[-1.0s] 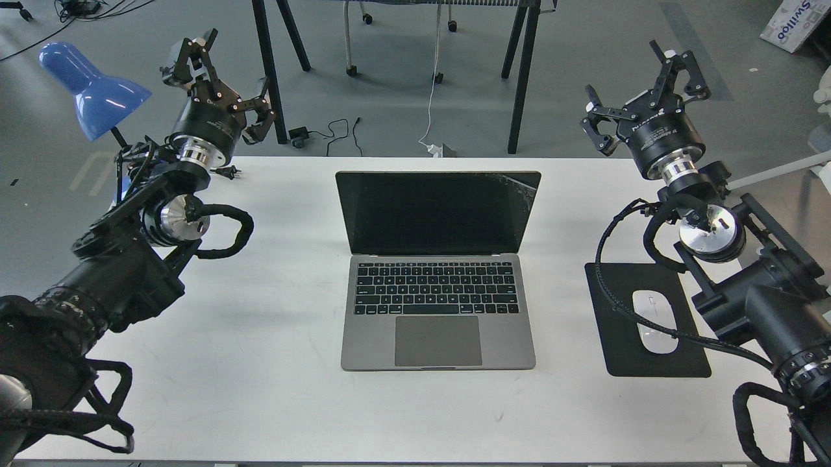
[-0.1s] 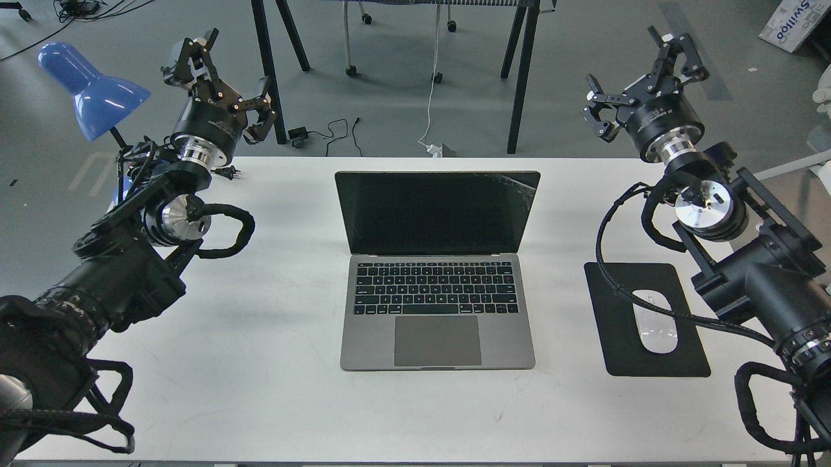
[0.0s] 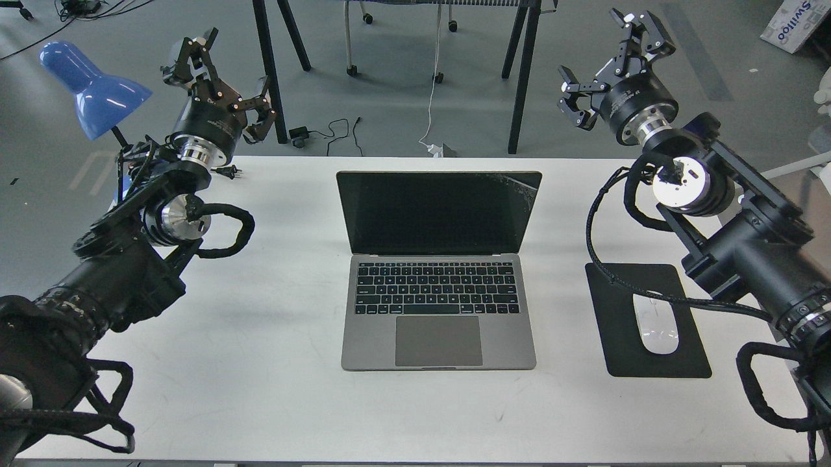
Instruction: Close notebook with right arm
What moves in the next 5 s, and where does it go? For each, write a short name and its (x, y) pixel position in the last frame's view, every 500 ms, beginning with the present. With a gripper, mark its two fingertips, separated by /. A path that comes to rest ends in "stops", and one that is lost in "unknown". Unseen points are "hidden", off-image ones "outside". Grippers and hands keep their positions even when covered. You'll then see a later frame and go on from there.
grey laptop: (438, 270) (438, 270) (438, 270) (438, 270) (439, 272) (439, 279) (439, 286) (439, 304) (439, 311) stops
robot's right gripper: (615, 12)/(566, 65) (582, 6)/(552, 64) (549, 15)/(522, 73) (530, 53)/(513, 108) (506, 78)/(497, 132) (488, 91)/(484, 145) (468, 113)/(472, 167) (441, 166)/(459, 211) (426, 231)/(455, 266) (454, 288)/(489, 314) (457, 292)/(492, 318)

